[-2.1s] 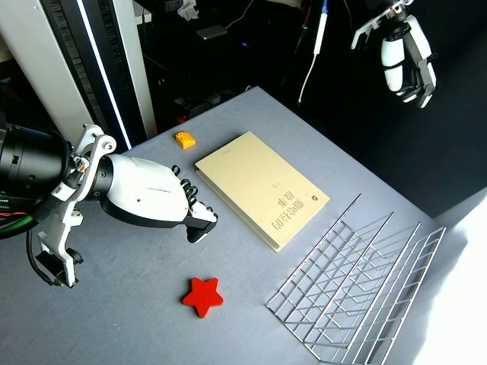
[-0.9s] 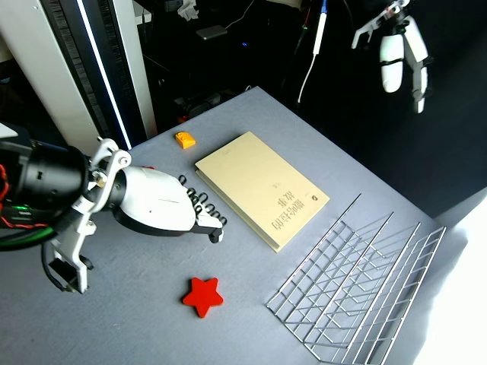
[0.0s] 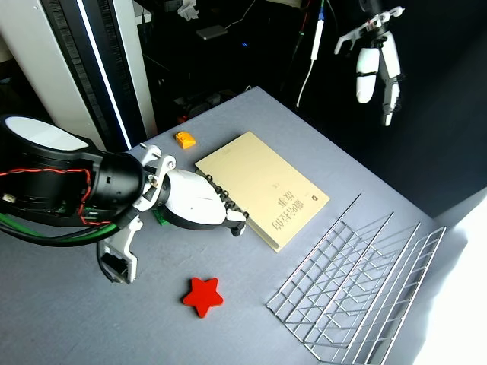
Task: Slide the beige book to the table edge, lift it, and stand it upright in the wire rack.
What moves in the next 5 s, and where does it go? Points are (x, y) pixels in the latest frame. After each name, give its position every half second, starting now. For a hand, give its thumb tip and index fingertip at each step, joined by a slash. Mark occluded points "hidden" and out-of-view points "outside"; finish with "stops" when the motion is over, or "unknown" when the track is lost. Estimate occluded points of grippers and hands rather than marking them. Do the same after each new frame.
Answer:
beige book: (262, 189) (265, 186) (276, 177) (291, 166) (300, 158) (306, 154) (309, 151) (314, 148) (316, 146) stops
left robot hand: (194, 187)/(219, 197) (210, 186)/(234, 196) (228, 176)/(250, 185) (250, 162)/(271, 170) (260, 153)/(280, 159) (267, 151)/(286, 158) (271, 145)/(291, 151) (275, 139)/(295, 144) (274, 141)/(294, 146) (271, 144)/(291, 150) (268, 146)/(289, 153)
right robot hand: (363, 101)/(386, 124) (371, 101)/(380, 125) (371, 100)/(381, 127) (377, 99)/(382, 127) (378, 100)/(382, 127) (376, 100)/(381, 128) (376, 103)/(382, 130) (375, 105)/(383, 132) stops

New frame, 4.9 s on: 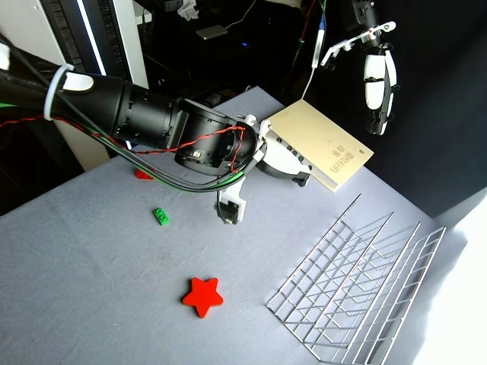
left robot hand: (269, 147)/(289, 154) (266, 145)/(288, 153) (276, 138)/(296, 142) (281, 134)/(300, 138) (285, 132)/(304, 136) (271, 141)/(292, 145) (254, 153)/(278, 157) (224, 160)/(256, 168) (186, 164)/(229, 178) (166, 189)/(222, 211) (164, 209)/(228, 235)
right robot hand: (374, 107)/(380, 134) (374, 106)/(380, 134) (375, 106)/(380, 134) (374, 107)/(380, 134) (371, 109)/(378, 136) (370, 114)/(378, 139) (369, 121)/(379, 144) (367, 126)/(379, 147) (362, 130)/(380, 151) (361, 132)/(381, 152) (362, 136)/(381, 153)

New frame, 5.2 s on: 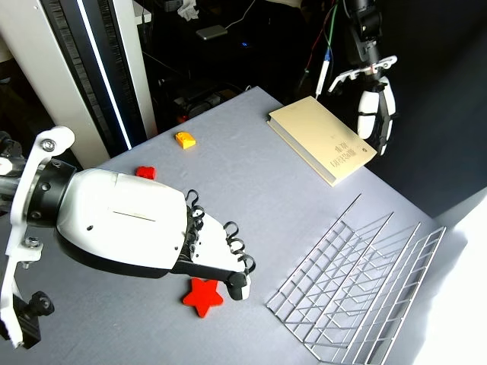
left robot hand: (164, 217)/(230, 244) (162, 219)/(229, 247) (160, 222)/(228, 250) (160, 222)/(228, 250) (160, 222)/(228, 249) (160, 221)/(228, 248) (160, 221)/(227, 247) (160, 221)/(226, 249) (159, 223)/(225, 251) (157, 225)/(225, 252) (156, 227)/(225, 255)
right robot hand: (363, 137)/(381, 154) (357, 140)/(377, 153) (352, 144)/(372, 152) (350, 144)/(370, 153) (349, 144)/(369, 154) (349, 144)/(368, 154) (348, 144)/(365, 154) (347, 143)/(364, 154) (347, 143)/(364, 154) (350, 143)/(366, 155) (361, 145)/(377, 160)

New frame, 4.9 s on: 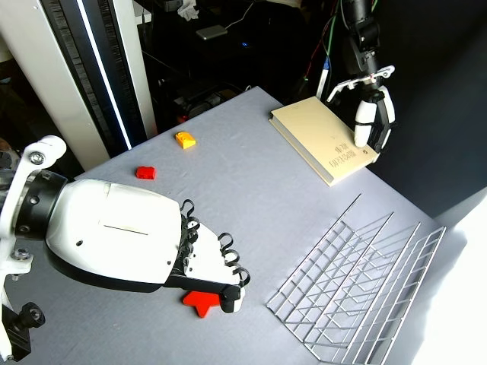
right robot hand: (360, 145)/(374, 160) (364, 144)/(386, 161) (361, 144)/(384, 161) (358, 144)/(383, 161) (354, 142)/(379, 160) (350, 141)/(375, 159) (349, 141)/(374, 158) (347, 141)/(372, 156) (347, 140)/(369, 154) stops

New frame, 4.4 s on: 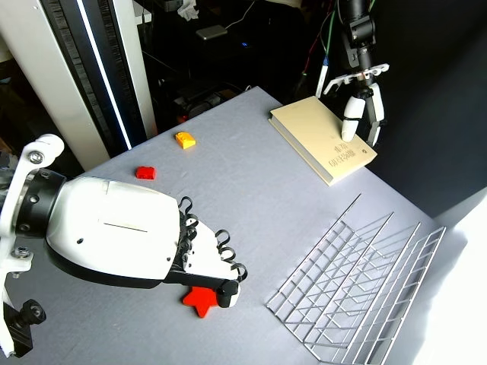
beige book: (323, 140) (322, 140) (321, 140) (320, 141) (320, 141) (320, 141) (320, 140) (322, 137) (337, 138) (352, 139) (386, 137)
right robot hand: (346, 140)/(366, 152) (347, 141)/(366, 152) (348, 142)/(365, 153) (349, 143)/(365, 153) (350, 143)/(366, 154) (347, 143)/(365, 154) (341, 142)/(362, 153) (341, 139)/(365, 152) (358, 137)/(384, 150) (375, 134)/(403, 147) (407, 120)/(437, 132)

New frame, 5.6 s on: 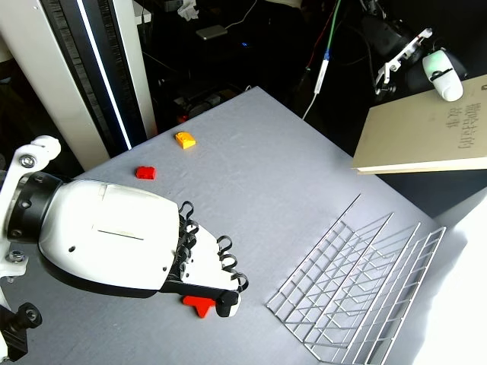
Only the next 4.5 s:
beige book: (431, 129) (447, 123) (467, 124) (480, 127) (484, 126) (485, 125) (466, 118) (446, 103) (431, 98) (420, 104)
left robot hand: (154, 230)/(224, 258) (152, 240)/(226, 269) (153, 270)/(232, 301) (156, 271)/(238, 302) (156, 264)/(237, 294) (157, 253)/(236, 283) (161, 241)/(238, 271) (159, 246)/(238, 277) (151, 270)/(237, 310) (143, 290)/(236, 350)
right robot hand: (454, 98)/(478, 119) (473, 86)/(485, 112) (484, 80)/(485, 108) (485, 79)/(485, 108) (485, 75)/(485, 104) (485, 75)/(485, 101) (483, 65)/(485, 84) (457, 53)/(485, 63) (440, 48)/(478, 55) (431, 50)/(471, 56)

